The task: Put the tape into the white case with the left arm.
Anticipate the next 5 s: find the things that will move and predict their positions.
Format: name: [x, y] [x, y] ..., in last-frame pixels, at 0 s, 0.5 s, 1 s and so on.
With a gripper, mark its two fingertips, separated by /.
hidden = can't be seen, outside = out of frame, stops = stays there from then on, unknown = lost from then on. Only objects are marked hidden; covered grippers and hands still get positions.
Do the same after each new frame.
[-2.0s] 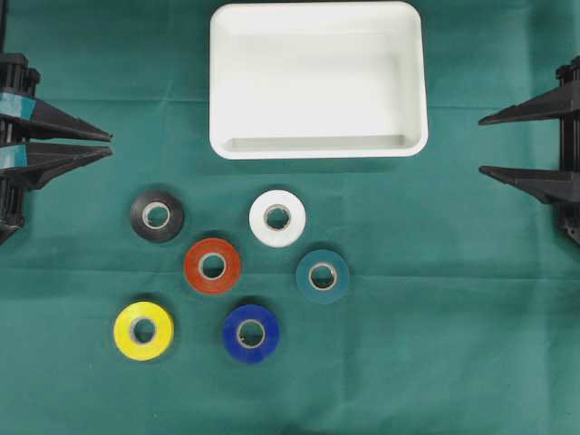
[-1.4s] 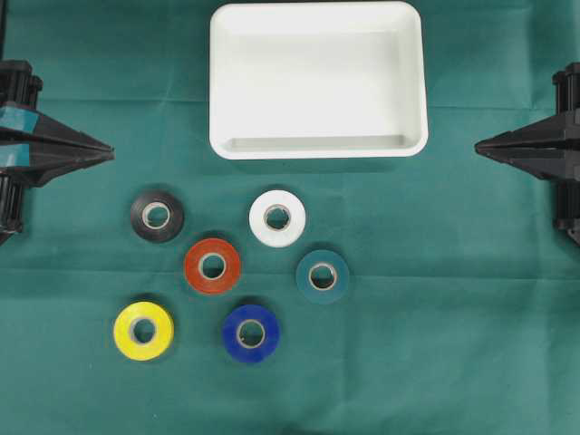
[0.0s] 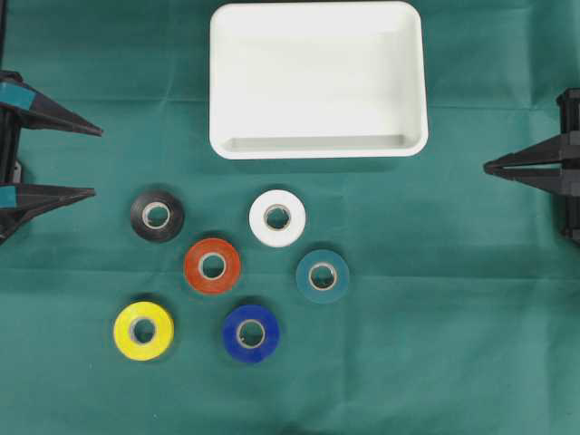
robot's left gripper: [100, 124]/[89, 202] [103, 134]/[94, 209] [123, 145]/[116, 215] [137, 154]/[131, 221] [135, 155]/[129, 222] [135, 156]/[129, 222] [152, 164]/[146, 229] [186, 179]/[179, 243] [231, 197]/[223, 260] [270, 213]/[262, 273] [282, 218]/[275, 277]
robot's right gripper: [503, 158]/[503, 158] [504, 170]/[504, 170] [503, 171]/[503, 171] stops

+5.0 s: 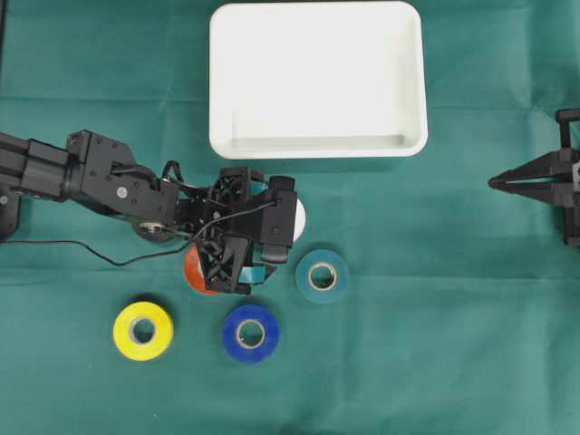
white tape roll: [277, 218] [277, 218] [279, 219] [277, 203] [264, 160] [258, 93] [254, 53] [258, 50] [260, 52] stops
robot's left gripper: [282, 218]/[275, 277] [283, 225]/[279, 265] [282, 236]/[280, 251] [281, 230]/[279, 247] [265, 177]/[265, 194] [257, 109]/[258, 125] [251, 69]/[252, 85] [255, 58]/[257, 73] [253, 37]/[260, 94] [258, 46]/[263, 105] [249, 93]/[246, 155]

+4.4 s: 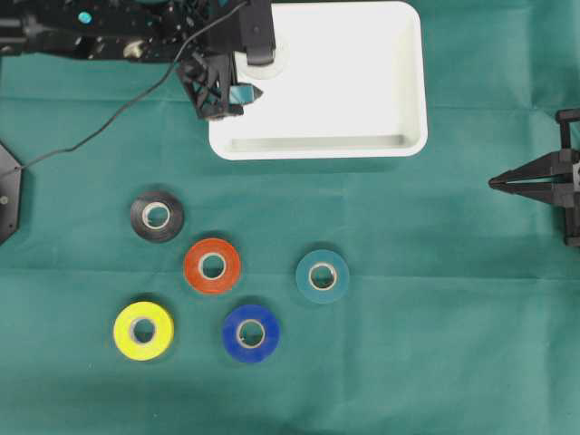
robot's left gripper: [255, 40]/[262, 98] [251, 84]/[249, 146] [234, 134]/[230, 197] [200, 156]/[194, 219] [173, 159]/[166, 222] [172, 162]/[164, 225] [202, 202]/[187, 264] [242, 250]/[221, 310] [265, 281]/[241, 338] [268, 284]/[245, 339] [266, 301]/[260, 317]

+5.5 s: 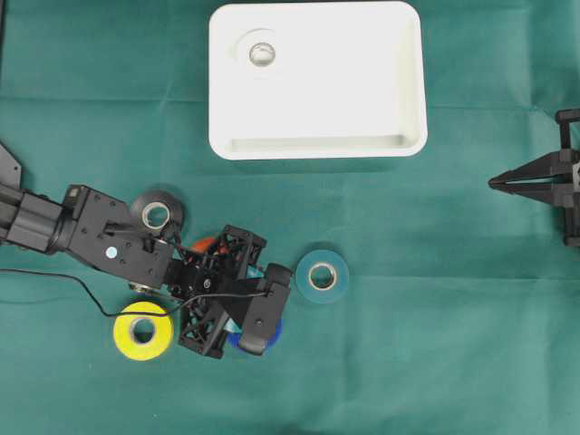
blue tape roll: [253, 326] [249, 332] [250, 268] [252, 199] [253, 129] [255, 117] [256, 116] stops
robot's left gripper: [265, 302]/[259, 316] [262, 305]/[255, 320] [267, 267]/[262, 282] [265, 182]/[262, 197] [256, 101]/[255, 116] [259, 83]/[258, 97] [259, 70]/[258, 110] [255, 65]/[253, 121] [238, 104]/[229, 163] [206, 149]/[196, 208] [184, 159]/[171, 219]

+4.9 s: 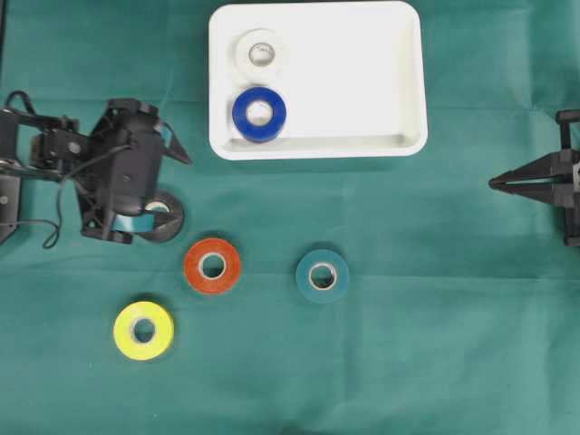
robot's left gripper: [190, 160]/[178, 220] [152, 158]/[140, 219] [142, 162]/[128, 222] [134, 206]/[110, 262] [120, 230]/[90, 283] [131, 251]/[97, 302] [163, 281]/[128, 328] [176, 293]/[140, 339] [178, 293]/[143, 338] [166, 309]/[156, 322] [168, 314]/[157, 327]

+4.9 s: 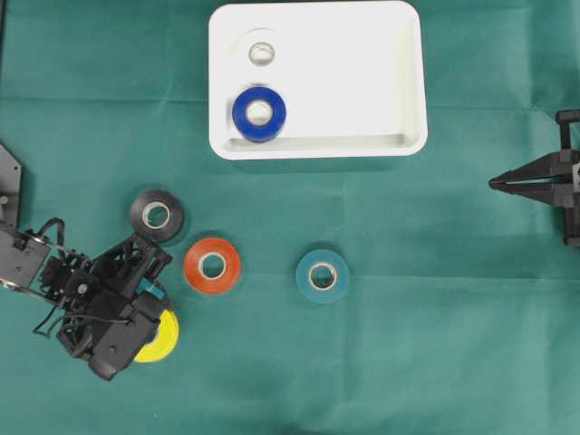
yellow tape roll: [148, 332] [145, 326] [197, 255] [239, 205] [278, 143] [298, 112] [305, 106] [315, 109] [319, 110] stops
robot's left gripper: [168, 313]/[158, 326] [164, 306]/[154, 321] [209, 231]/[202, 247] [255, 179]/[248, 194] [294, 114]/[289, 130] [314, 73]/[311, 89] [312, 77]/[309, 93] [314, 58]/[307, 111] [293, 67]/[285, 120] [242, 104]/[230, 157] [186, 125]/[179, 180]

